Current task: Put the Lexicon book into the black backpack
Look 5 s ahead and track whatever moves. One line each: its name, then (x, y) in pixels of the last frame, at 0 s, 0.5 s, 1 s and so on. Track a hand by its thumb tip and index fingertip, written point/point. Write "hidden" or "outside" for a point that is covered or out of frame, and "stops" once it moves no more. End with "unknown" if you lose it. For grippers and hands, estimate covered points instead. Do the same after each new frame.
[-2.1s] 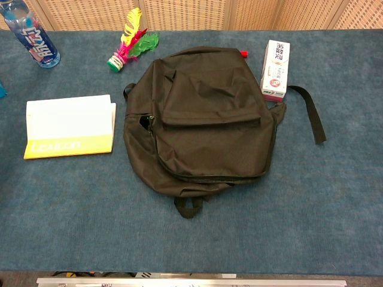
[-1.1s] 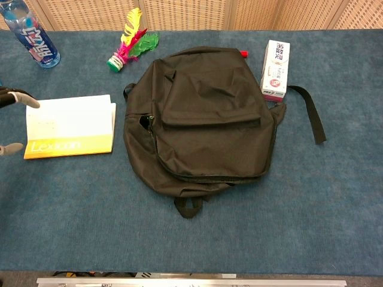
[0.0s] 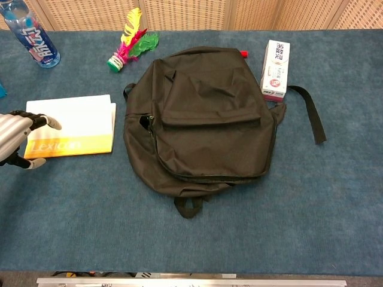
white and yellow Lexicon book: (70, 127) (70, 127) (73, 128) (76, 124) (80, 112) (81, 106) (70, 96) (58, 86) (50, 84) (45, 88) (40, 90)
left robot hand: (45, 161)/(60, 127) (50, 160)/(64, 129) (53, 158)/(67, 129) (54, 152)/(67, 126) (54, 130)/(63, 121) (56, 118)/(60, 114) (41, 100)/(45, 96) (17, 84)/(20, 80) (0, 80)/(1, 75) outside outside
right robot hand: outside outside outside outside outside outside outside outside (296, 155)/(264, 105) (255, 174)/(221, 132) (226, 180)/(197, 142)

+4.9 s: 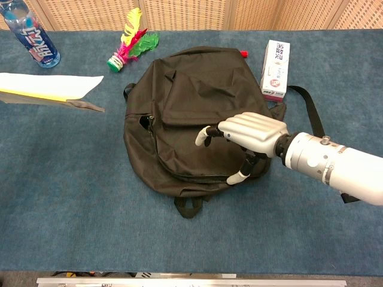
white and yellow Lexicon book: (40, 90) (37, 90) (36, 90) (35, 87) (58, 88) (106, 100) (160, 111) (186, 107) (171, 96) (166, 91) (178, 97)
black backpack: (200, 123) (199, 123) (197, 123) (196, 123) (195, 122) (194, 115) (193, 112) (193, 108) (191, 105) (182, 98) (180, 95)
left robot hand: outside outside outside outside outside (46, 85)/(50, 81) (107, 93)/(112, 88) (141, 90)/(147, 84) (135, 84)/(140, 79) (129, 87)/(133, 82) (148, 93)/(153, 89)
right robot hand: (228, 181)/(197, 143) (218, 173)/(193, 138) (210, 145)/(200, 142) (211, 108)/(202, 102) (200, 62)/(193, 51) (186, 41)/(179, 29) (186, 35)/(179, 23) (186, 27)/(180, 14) (188, 23)/(182, 10) (186, 17)/(181, 4) (174, 10)/(169, 0)

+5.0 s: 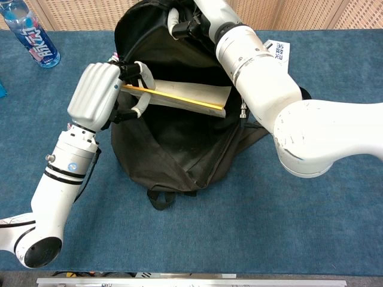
white and yellow Lexicon book: (178, 97) (187, 106) (185, 103) (164, 86) (171, 88) (173, 100) (171, 101) (168, 107) (165, 117) (161, 119) (161, 119)
black backpack: (180, 95) (181, 90) (181, 88) (175, 85) (176, 87) (177, 89) (177, 91) (175, 100) (175, 112) (177, 115) (177, 115)
left robot hand: (148, 93)/(153, 89) (161, 102)/(167, 98) (163, 98)/(167, 93) (142, 80)/(145, 74) (147, 93)/(151, 88) (152, 106)/(154, 47) (142, 115)/(148, 54) (90, 112)/(93, 46) (34, 111)/(31, 44) (13, 106)/(3, 34) outside
right robot hand: (174, 10)/(169, 0) (165, 2)/(161, 0) (168, 0)/(163, 0) (171, 0)/(166, 0) (171, 0)/(166, 0) (176, 0)/(171, 0) (183, 1)/(177, 0) (183, 20)/(177, 9) (174, 46)/(166, 33) (163, 97)/(153, 22) (245, 62)/(236, 30)

